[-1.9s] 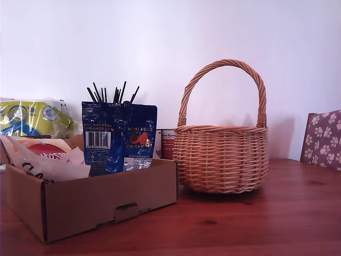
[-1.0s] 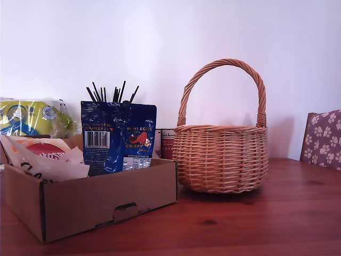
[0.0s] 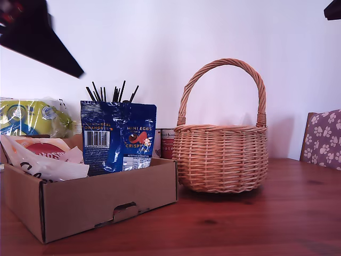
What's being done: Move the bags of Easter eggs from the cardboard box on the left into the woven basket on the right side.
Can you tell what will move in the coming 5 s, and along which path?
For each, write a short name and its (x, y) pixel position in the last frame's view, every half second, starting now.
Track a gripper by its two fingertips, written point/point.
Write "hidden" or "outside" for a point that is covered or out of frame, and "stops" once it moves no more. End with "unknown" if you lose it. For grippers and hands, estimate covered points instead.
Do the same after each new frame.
blue mini eggs bag: (118, 146) (118, 146) (117, 151) (122, 145) (129, 145) (144, 157) (148, 159) (146, 158) (137, 152) (134, 150) (130, 153)
left gripper: (80, 76)/(83, 74) (103, 125)/(106, 120) (112, 175)/(116, 165) (117, 164)/(121, 156) (126, 129)/(128, 125) (134, 72)/(129, 72) (180, 82)/(160, 87) (181, 149)/(157, 144) (145, 155)/(126, 149) (138, 161)/(114, 155) (131, 173)/(113, 167)
right gripper: (324, 12)/(327, 19) (322, 17)/(325, 24) (321, 20)/(324, 27) (321, 20)/(323, 27) (321, 20)/(323, 27) (321, 20)/(323, 27) (321, 20)/(323, 27) (321, 20)/(323, 27) (320, 20)/(323, 27) (318, 21)/(321, 27) (317, 21)/(320, 28)

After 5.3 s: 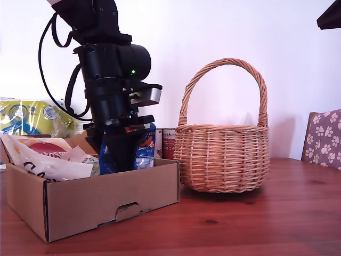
blue mini eggs bag: (127, 156) (136, 102) (146, 49) (177, 75) (207, 100) (218, 125) (223, 140) (226, 143) stops
white Galaxy eggs bag: (53, 175) (65, 174) (76, 173) (76, 173) (75, 173) stops
left gripper: (127, 182)/(116, 177) (141, 120)/(131, 118) (155, 58)/(146, 58) (185, 87)/(177, 87) (216, 115)/(207, 116) (224, 124)/(212, 126) (209, 115)/(196, 115) (171, 112)/(165, 112) (115, 86)/(110, 86) (77, 80)/(77, 80) (83, 121)/(91, 117)
right gripper: (317, 22)/(320, 28) (317, 22)/(320, 28) (317, 22)/(320, 28) (317, 22)/(320, 28) (317, 22)/(320, 28) (317, 22)/(320, 28) (317, 22)/(320, 28) (316, 22)/(320, 29) (315, 25)/(319, 32) (315, 28)/(318, 35) (314, 30)/(317, 36)

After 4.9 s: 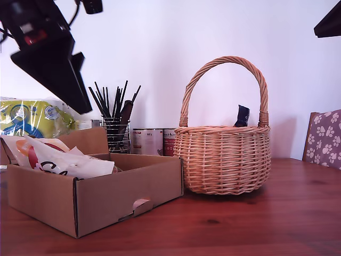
white Galaxy eggs bag: (72, 174) (72, 174) (72, 174) (74, 175) (80, 155) (86, 122) (100, 96) (144, 104) (188, 112) (210, 133) (214, 146)
left gripper: (83, 113)/(90, 110) (86, 150)/(95, 143) (85, 174)/(95, 163) (88, 190)/(94, 180) (96, 172)/(101, 165) (108, 135)/(111, 130) (125, 106)/(128, 102) (167, 109)/(169, 105) (210, 112)/(210, 108) (226, 91)/(227, 87) (208, 72)/(210, 69)

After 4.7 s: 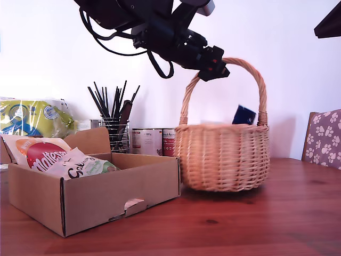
white Galaxy eggs bag: (85, 172) (85, 172) (85, 172) (85, 172) (84, 172) (85, 175) (98, 157) (121, 117) (144, 77) (195, 75) (230, 80)
left gripper: (226, 75)/(228, 71) (195, 70)/(198, 67) (144, 92)/(146, 89) (104, 124)/(106, 121) (114, 154)/(115, 148) (110, 182)/(111, 176) (115, 163)/(118, 159) (133, 117)/(135, 113) (150, 71)/(152, 68) (199, 67)/(200, 64) (232, 76)/(234, 71)
right gripper: (314, 30)/(318, 37) (313, 35)/(317, 41) (311, 44)/(314, 50) (298, 48)/(301, 55) (279, 52)/(283, 59) (273, 58)/(277, 65) (273, 57)/(276, 65) stops

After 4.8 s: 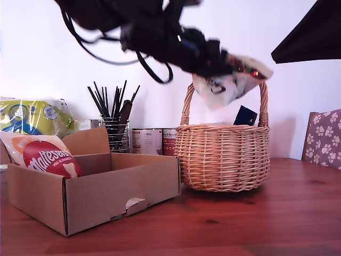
red and cream Maltesers bag: (48, 162) (48, 162) (48, 162) (48, 162) (48, 162) (48, 162) (48, 162) (48, 162) (51, 161) (57, 158) (64, 156)
left gripper: (232, 71)/(234, 68) (232, 83)/(233, 76) (232, 95)/(232, 84) (218, 104)/(218, 91) (154, 101)/(152, 94) (90, 98)/(86, 97) (58, 93)/(31, 96) (60, 110)/(23, 111) (69, 125)/(29, 127) (82, 134)/(39, 140) (99, 146)/(55, 152)
right gripper: (272, 54)/(275, 62) (272, 56)/(276, 64) (273, 57)/(277, 65) (273, 59)/(277, 66) (274, 59)/(277, 67) (274, 60)/(278, 68) (274, 60)/(278, 68) (270, 55)/(274, 63) (265, 49)/(269, 58) (261, 44)/(265, 54) (261, 44)/(265, 54)

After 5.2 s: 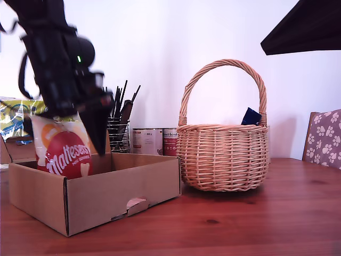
red and cream Maltesers bag: (66, 156) (69, 159) (74, 156) (99, 100) (161, 54) (214, 76) (218, 92) (222, 108) (225, 122) (223, 124) (222, 125)
left gripper: (102, 155)/(58, 159) (96, 174)/(69, 170) (91, 170)/(77, 166) (115, 101)/(107, 100) (176, 51)/(166, 54) (223, 71)/(213, 77) (230, 86)/(214, 98) (237, 101)/(215, 118) (237, 109)/(213, 129) (209, 89)/(196, 99) (183, 71)/(178, 73)
right gripper: (261, 44)/(265, 54) (261, 44)/(265, 54) (262, 46)/(266, 55) (263, 47)/(267, 55) (264, 46)/(268, 55) (271, 33)/(275, 41) (274, 27)/(278, 36) (277, 22)/(280, 30) (279, 17)/(283, 26) (281, 15)/(285, 23) (291, 23)/(295, 30)

